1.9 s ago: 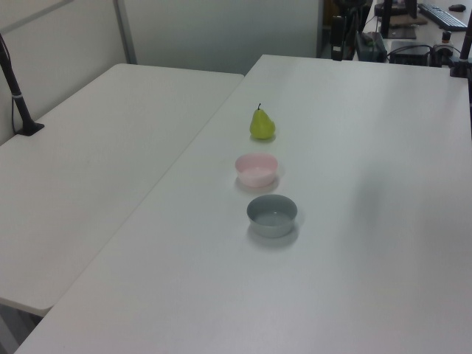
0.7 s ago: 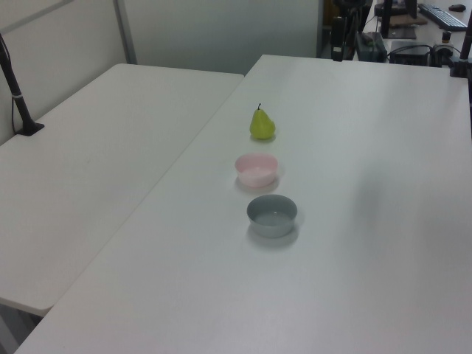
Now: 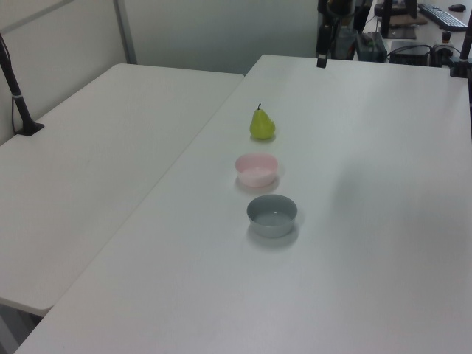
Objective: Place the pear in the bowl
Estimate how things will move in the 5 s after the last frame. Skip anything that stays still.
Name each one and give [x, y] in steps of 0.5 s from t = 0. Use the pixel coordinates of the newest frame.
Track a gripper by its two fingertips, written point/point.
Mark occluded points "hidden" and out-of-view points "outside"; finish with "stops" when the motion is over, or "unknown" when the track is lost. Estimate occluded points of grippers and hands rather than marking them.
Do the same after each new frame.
green pear: [262, 125] [262, 125] [262, 125] [262, 125] [262, 125] [262, 125] [261, 125] [261, 124] [259, 112] [258, 98] [248, 106]
gripper: [330, 52]/[321, 67] [307, 71]/[298, 86] [285, 92]/[276, 108] [278, 102]/[268, 118] [270, 112]/[260, 127] [267, 116]/[256, 132] [264, 120]/[257, 131] [264, 119]/[256, 131] [261, 108]/[253, 119] [263, 92]/[254, 102] [251, 101]/[241, 111]

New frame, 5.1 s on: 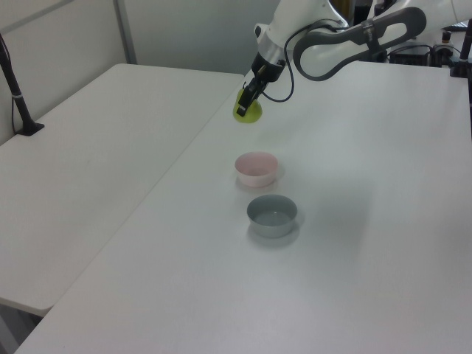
green pear: [247, 107] [239, 122] [245, 138] [255, 151] [257, 153] [257, 154] [257, 157] [257, 160] [260, 164] stops
gripper: [251, 103]/[241, 113] [241, 118]/[231, 129] [246, 133]/[236, 145] [257, 146]/[248, 159] [260, 148]/[250, 161] [259, 148]/[250, 162] [259, 152]/[250, 165] [259, 154]/[250, 168] [259, 153]/[249, 168] [256, 145]/[246, 160] [271, 114]/[258, 129]

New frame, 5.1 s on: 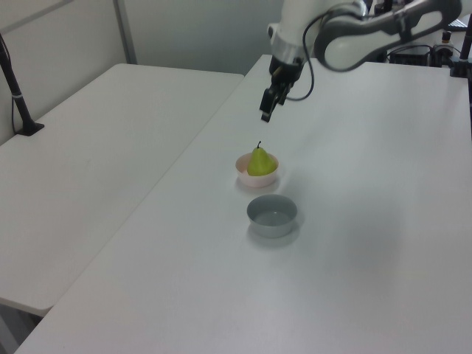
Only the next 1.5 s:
gripper: [278, 105]/[265, 121] [310, 78]/[297, 93] [348, 49]/[340, 63] [367, 30]/[358, 44]

